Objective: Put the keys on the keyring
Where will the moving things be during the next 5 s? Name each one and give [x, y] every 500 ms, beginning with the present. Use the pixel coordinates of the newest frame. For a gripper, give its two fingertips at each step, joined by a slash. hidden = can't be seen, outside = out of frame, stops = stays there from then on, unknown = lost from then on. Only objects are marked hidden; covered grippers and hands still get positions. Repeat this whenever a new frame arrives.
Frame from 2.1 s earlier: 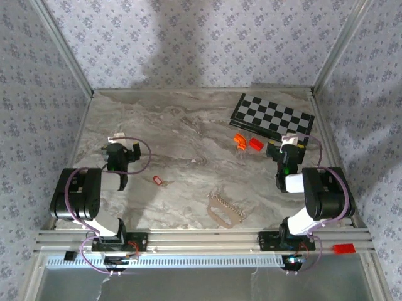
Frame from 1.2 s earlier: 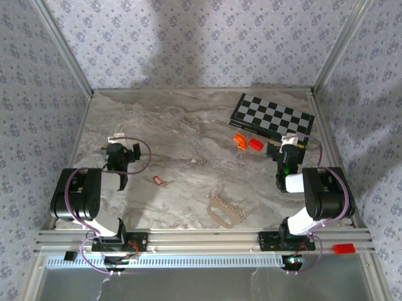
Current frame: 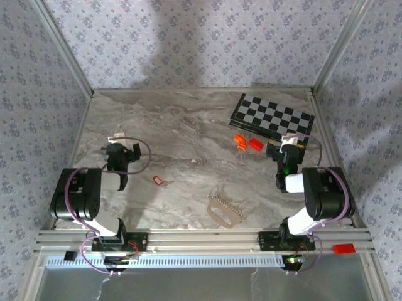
robot's left gripper: [111, 147]/[132, 144] [111, 146]/[133, 143] [118, 135]/[141, 132] [164, 158]/[183, 159] [190, 180]/[201, 184] [201, 189]/[207, 193] [206, 191]/[210, 194] [207, 194]/[211, 196] stops
robot's right gripper: [274, 143]/[296, 146] [274, 143]/[296, 146] [275, 131]/[298, 137] [245, 153]/[268, 153] [233, 183]/[253, 185] [236, 184]/[255, 188] [237, 183]/[256, 188] [238, 183]/[257, 188] [239, 183]/[258, 188] stops

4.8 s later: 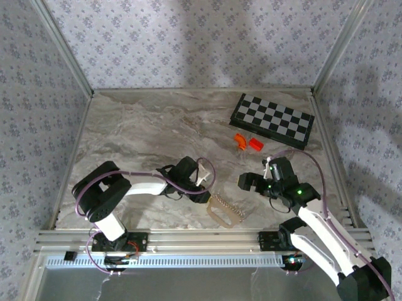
metal keyring holder plate: [225, 211] [225, 211] [225, 211] [225, 211] [225, 211] [225, 211] [225, 211] [223, 210] [218, 208] [208, 201] [199, 195]
robot's left gripper: [207, 196]/[210, 198] [207, 196]/[210, 198] [207, 198]/[209, 199] [207, 199]/[207, 200] [206, 199]/[208, 200] [206, 199]/[208, 200] [208, 198]/[209, 199] [208, 199]/[208, 199] [207, 188]/[207, 188] [203, 175]/[203, 175] [204, 179]/[204, 179]
robot's right gripper: [240, 181]/[259, 186] [241, 181]/[260, 186] [243, 181]/[262, 187] [244, 181]/[263, 186] [245, 181]/[264, 186] [246, 181]/[265, 187] [247, 181]/[266, 186] [247, 180]/[266, 186] [245, 168]/[263, 170] [232, 173]/[245, 158] [215, 192]/[220, 171]

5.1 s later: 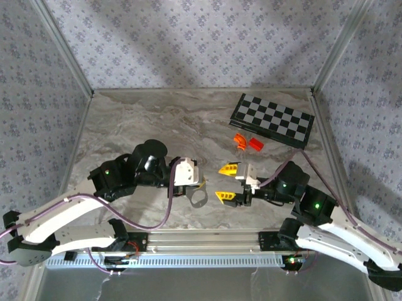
metal keyring holder plate: [197, 194] [202, 191] [207, 188] [207, 187] [206, 187] [205, 186] [208, 195] [208, 195] [208, 194] [208, 196] [208, 199]
robot's right gripper: [215, 191]/[219, 172] [210, 185]/[211, 176] [208, 186]/[209, 180] [207, 184]/[208, 180] [208, 184]/[208, 180] [208, 181]/[208, 181] [209, 181]/[209, 181] [208, 178]/[208, 177] [207, 177]/[207, 176] [210, 186]/[214, 169] [206, 189]/[209, 178]

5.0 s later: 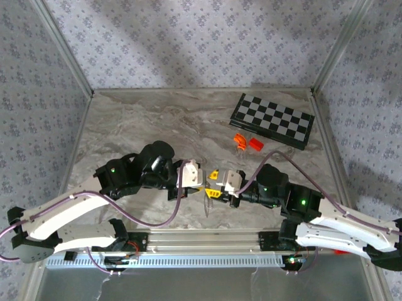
robot's left gripper: [202, 185]/[202, 185] [202, 186]/[202, 186] [200, 181]/[201, 188] [199, 177]/[200, 185] [207, 177]/[208, 184] [211, 176]/[211, 181] [212, 179]/[212, 179] [206, 182]/[206, 182] stops
robot's right gripper: [206, 189]/[209, 178] [205, 187]/[207, 181] [206, 186]/[207, 186] [214, 179]/[214, 179] [213, 179]/[213, 179] [213, 179]/[213, 179] [214, 182]/[215, 178] [212, 189]/[213, 181] [209, 188]/[210, 182] stops

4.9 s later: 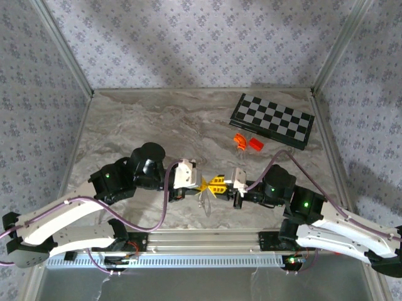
metal keyring holder plate: [205, 200] [207, 197] [210, 193] [217, 190] [217, 190] [214, 189] [212, 189] [211, 193] [205, 196] [208, 197] [211, 196]
robot's left gripper: [206, 185]/[206, 185] [204, 180]/[205, 185] [208, 173]/[209, 182] [214, 174]/[214, 180] [216, 177]/[216, 177] [210, 177]/[210, 177] [207, 183]/[207, 183] [207, 183]/[207, 183] [207, 184]/[207, 184] [206, 184]/[206, 184] [206, 180]/[206, 185]
robot's right gripper: [208, 187]/[209, 184] [211, 184]/[211, 184] [217, 178]/[217, 177] [217, 176]/[217, 176] [218, 177]/[218, 176] [218, 184]/[220, 173] [209, 189]/[211, 180] [209, 186]/[211, 181] [210, 187]/[212, 180] [210, 186]/[211, 182] [213, 184]/[213, 184]

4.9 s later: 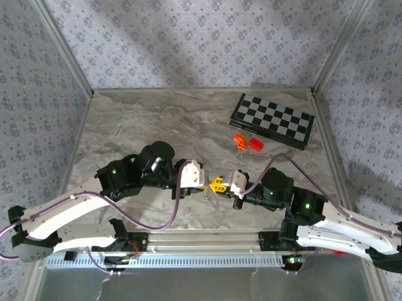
metal keyring holder plate: [211, 196] [211, 195] [210, 194] [210, 194] [210, 195] [211, 194] [208, 193] [206, 192] [201, 193] [193, 196] [185, 199]
robot's left gripper: [207, 182]/[207, 184] [202, 175]/[202, 182] [204, 174]/[205, 182] [207, 176]/[208, 181] [208, 178]/[208, 181] [210, 178]/[210, 180] [210, 179]/[210, 179] [207, 179]/[207, 179] [199, 179]/[199, 179] [192, 183]/[192, 183] [184, 189]/[184, 189]
robot's right gripper: [211, 184]/[211, 184] [214, 183]/[214, 182] [213, 180]/[213, 179] [213, 180]/[213, 180] [212, 180]/[212, 180] [213, 180]/[213, 180] [213, 180]/[213, 180] [216, 187]/[221, 164] [211, 161]/[226, 142] [192, 150]/[208, 140] [170, 167]/[183, 159]

